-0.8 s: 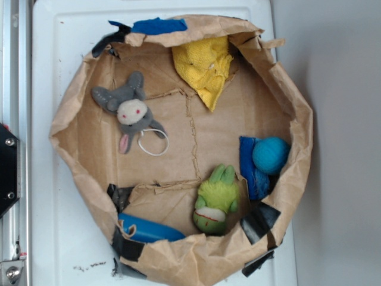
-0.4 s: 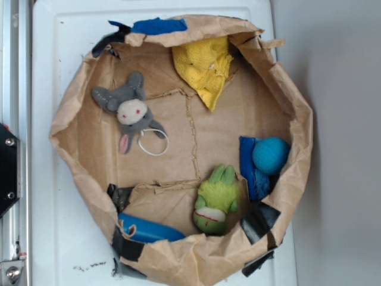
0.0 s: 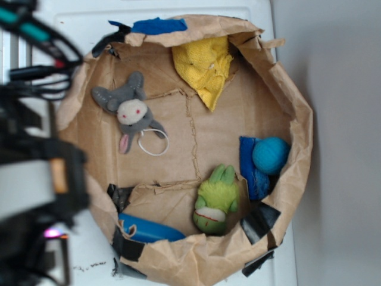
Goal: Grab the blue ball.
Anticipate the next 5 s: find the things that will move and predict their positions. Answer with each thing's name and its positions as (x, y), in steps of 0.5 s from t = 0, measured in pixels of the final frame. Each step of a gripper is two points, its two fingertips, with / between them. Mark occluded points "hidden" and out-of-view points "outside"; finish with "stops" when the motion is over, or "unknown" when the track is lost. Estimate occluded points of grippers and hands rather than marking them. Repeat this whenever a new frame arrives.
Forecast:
robot's right gripper: (78, 153)/(82, 251) (162, 126)/(152, 212) (163, 124)/(154, 210) (171, 119)/(169, 191) (192, 109)/(185, 172) (230, 111)/(225, 175) (236, 119)/(231, 180) (241, 123)/(236, 183) (257, 110)/(258, 168) (268, 122)/(267, 179) (279, 126)/(279, 184)

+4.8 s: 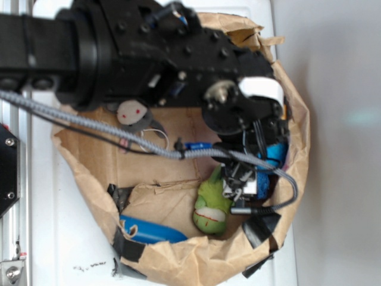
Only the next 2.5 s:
robot's right gripper: (273, 125)/(272, 182) (286, 130)/(286, 187) (287, 129)/(287, 183) (285, 138)/(285, 179) (285, 146)/(285, 172) (282, 152)/(282, 171)

